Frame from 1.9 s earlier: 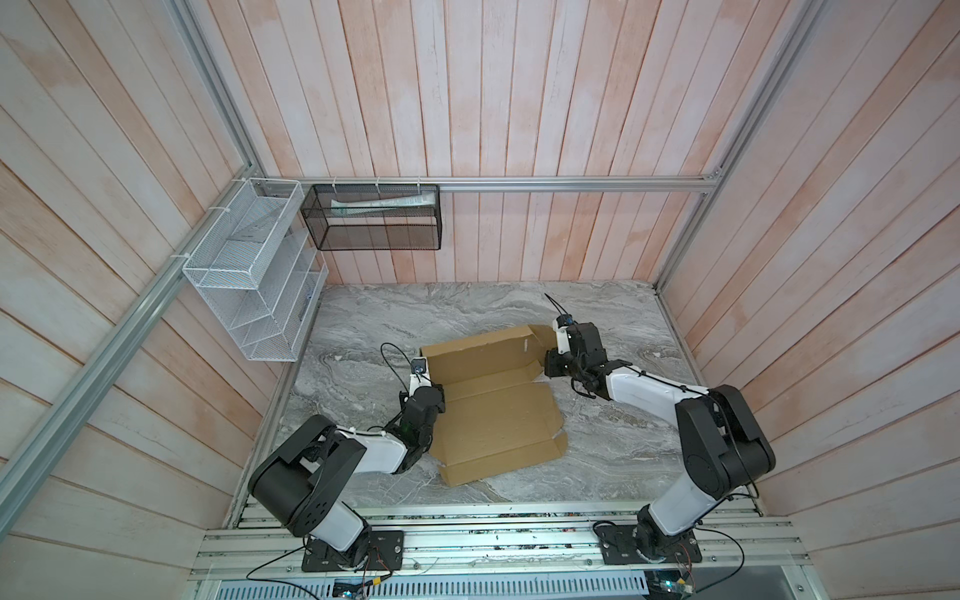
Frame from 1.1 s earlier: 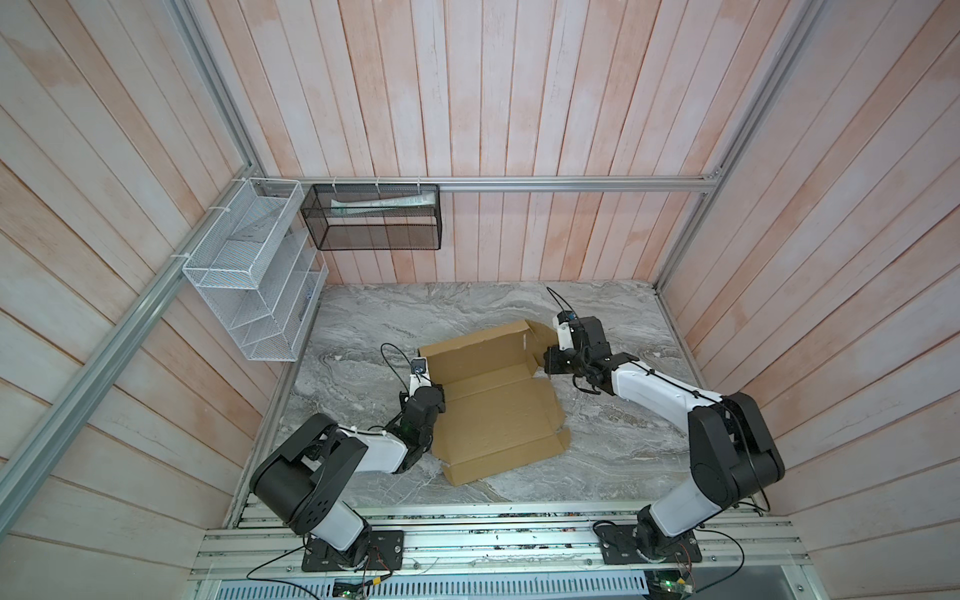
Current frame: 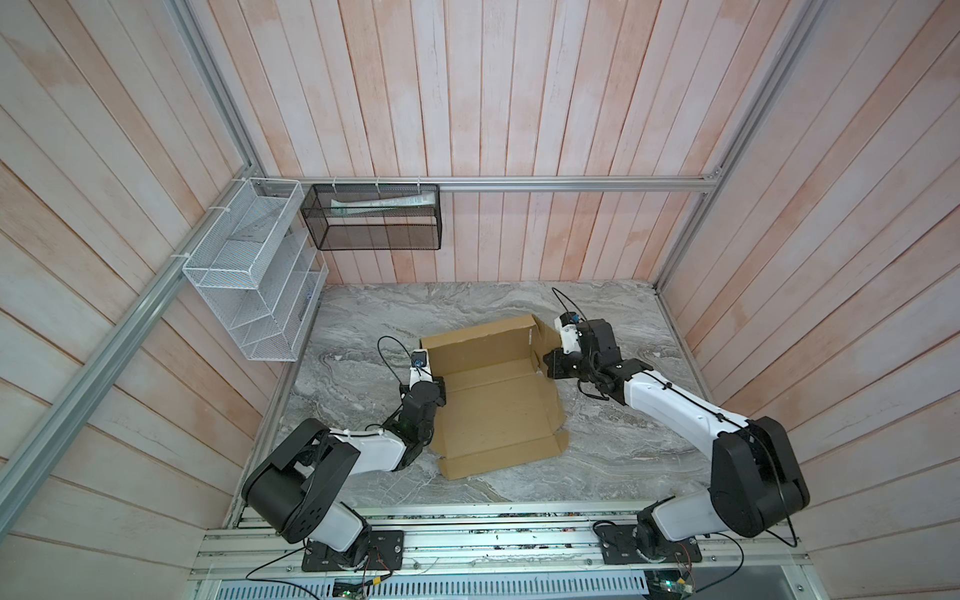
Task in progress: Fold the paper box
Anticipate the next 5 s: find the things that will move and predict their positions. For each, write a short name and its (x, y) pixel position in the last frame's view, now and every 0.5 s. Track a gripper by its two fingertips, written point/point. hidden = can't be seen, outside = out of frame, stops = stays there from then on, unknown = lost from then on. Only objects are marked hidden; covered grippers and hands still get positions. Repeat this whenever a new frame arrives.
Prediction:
robot's right gripper: (544, 358)/(544, 358) (525, 370)/(525, 370) (529, 371)/(531, 370) (528, 374)/(539, 371) (538, 366)/(558, 363) (568, 362)/(589, 363) (548, 374)/(566, 370) (540, 369)/(556, 363) (528, 364)/(542, 357) (524, 361)/(538, 356) (520, 358)/(533, 353)

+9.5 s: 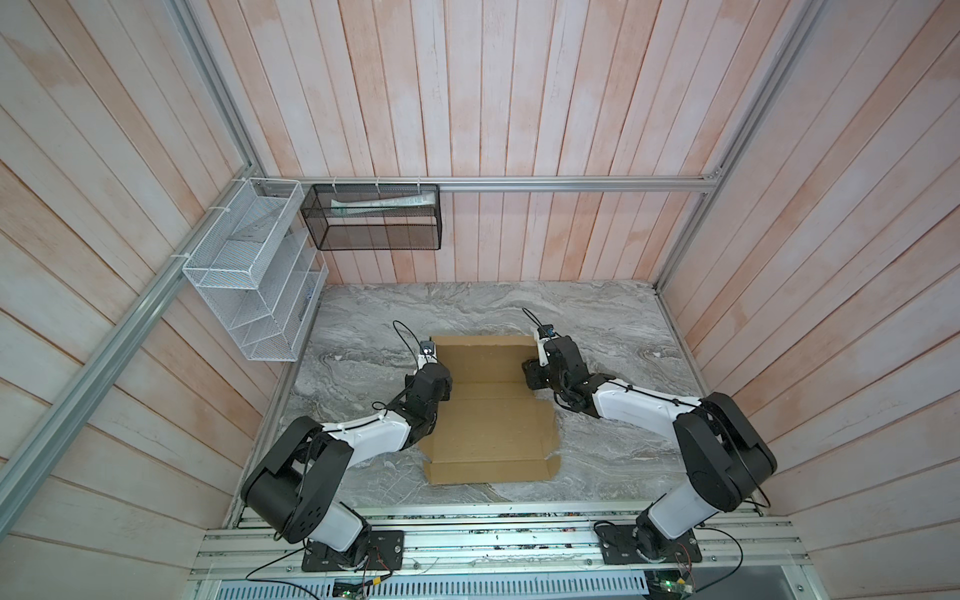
brown cardboard box: (489, 411) (490, 408) (490, 405) (490, 401) (490, 399) (490, 399) (492, 397) (496, 391) (495, 387) stops
robot's right gripper: (522, 366)/(537, 363) (520, 363)/(538, 361) (521, 351)/(541, 350) (525, 348)/(544, 347) (520, 350)/(533, 349) (506, 348)/(518, 346) (503, 349)/(513, 348) (502, 350)/(512, 348) (500, 354)/(510, 353) (499, 354)/(508, 352) (498, 346)/(508, 344)

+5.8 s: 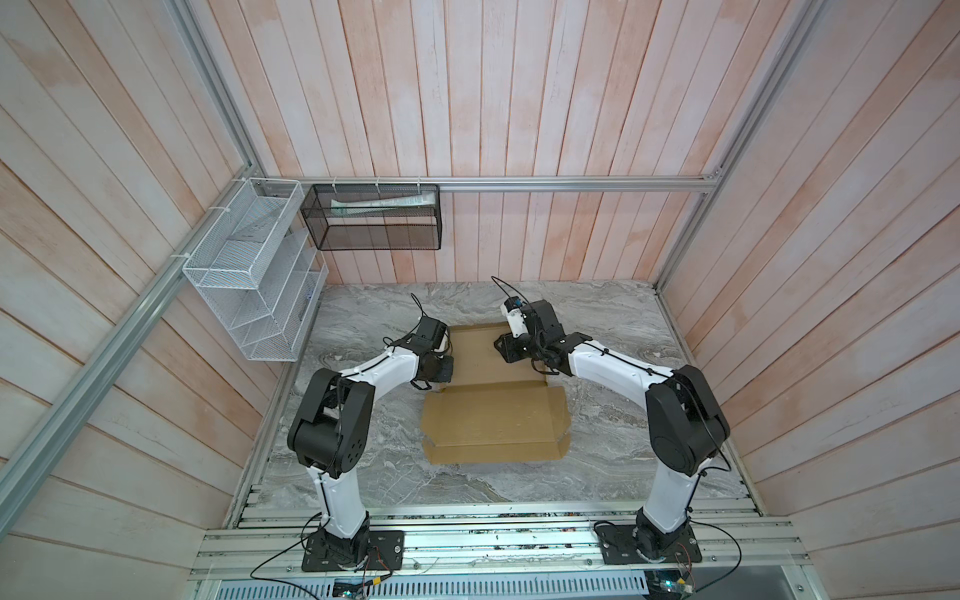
brown cardboard box: (494, 394) (499, 403) (499, 399) (498, 388) (495, 370) stops
robot's left gripper: (442, 373)/(444, 373) (442, 382)/(444, 383) (435, 382)/(445, 384) (431, 367)/(443, 368) (426, 348)/(438, 349) (413, 334)/(427, 334) (398, 339)/(413, 339) (407, 371)/(421, 372) (401, 390)/(416, 391) (414, 419)/(428, 419) (426, 424)/(438, 423)
robot's right gripper: (494, 345)/(504, 342) (488, 351)/(497, 348) (486, 355)/(496, 353) (487, 359)/(497, 356) (487, 363)/(497, 361) (489, 354)/(498, 352) (491, 337)/(501, 335) (512, 325)/(523, 322) (526, 332)/(537, 329) (533, 337)/(544, 334) (545, 342)/(557, 340)

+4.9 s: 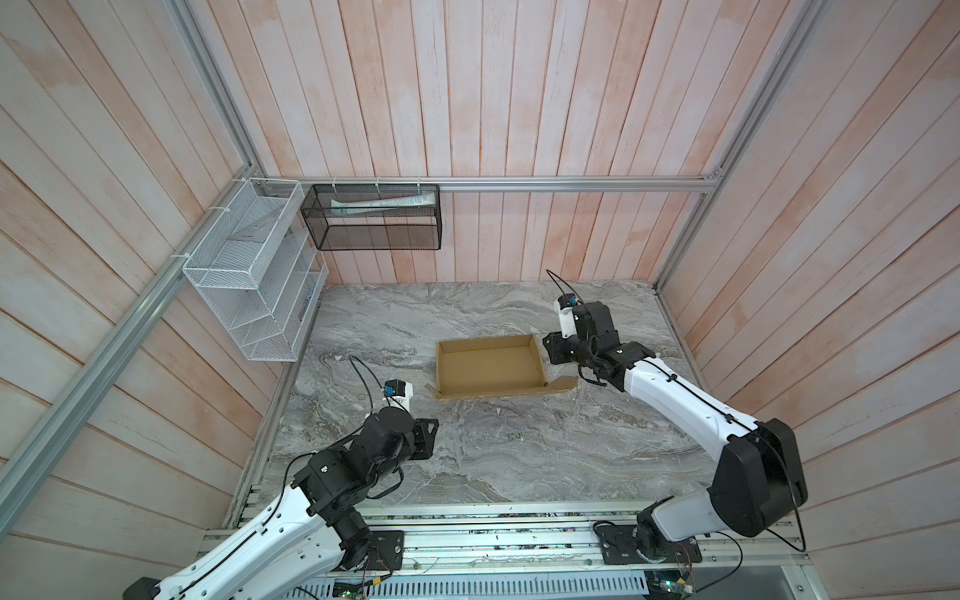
robot's left gripper: (425, 424)/(437, 423) (436, 420)/(447, 418) (443, 410)/(454, 408) (445, 404)/(456, 402) (437, 393)/(448, 391) (433, 380)/(444, 377) (433, 372)/(444, 369) (437, 354)/(447, 352) (442, 357)/(452, 355) stops
robot's right gripper: (543, 341)/(555, 339) (544, 343)/(555, 342) (540, 353)/(550, 350) (542, 361)/(552, 359) (539, 368)/(549, 366) (526, 376)/(535, 372) (510, 374)/(519, 369) (504, 377)/(513, 372) (521, 370)/(531, 366) (531, 389)/(540, 386) (533, 399)/(542, 395)

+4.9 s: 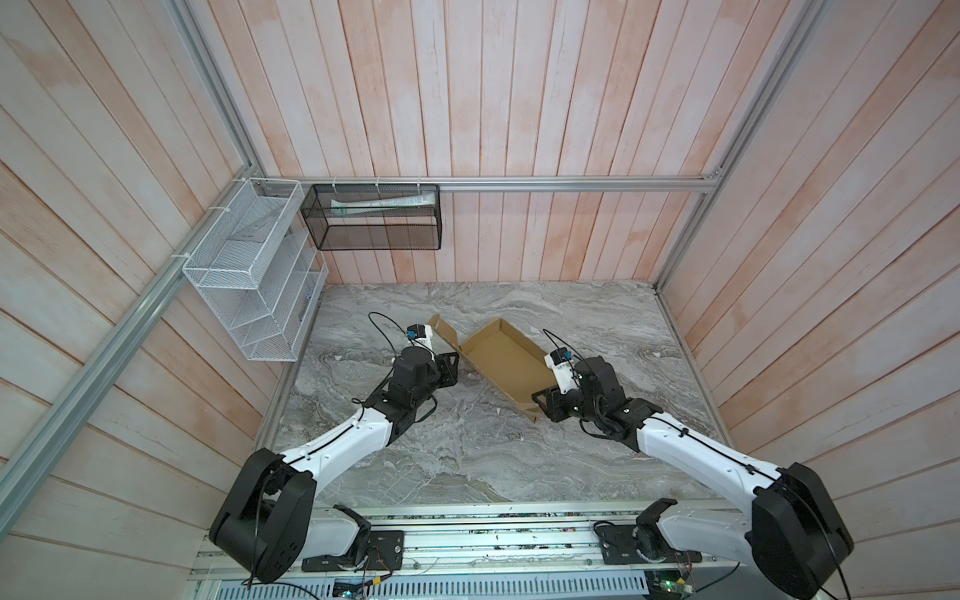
robot's left gripper: (448, 357)/(458, 355) (451, 353)/(461, 350) (456, 340)/(466, 338) (473, 325)/(482, 324) (477, 327)/(486, 326) (459, 343)/(469, 342) (439, 361)/(452, 360) (429, 380)/(441, 378) (443, 412)/(460, 412) (453, 426)/(473, 429) (463, 422)/(485, 423)
robot's right gripper: (533, 396)/(543, 393) (528, 397)/(537, 394) (514, 399)/(523, 396) (498, 396)/(506, 392) (493, 384)/(501, 380) (502, 379)/(510, 376) (512, 384)/(521, 381) (519, 389)/(528, 387) (525, 385)/(534, 383) (534, 384)/(543, 383) (537, 384)/(546, 382)

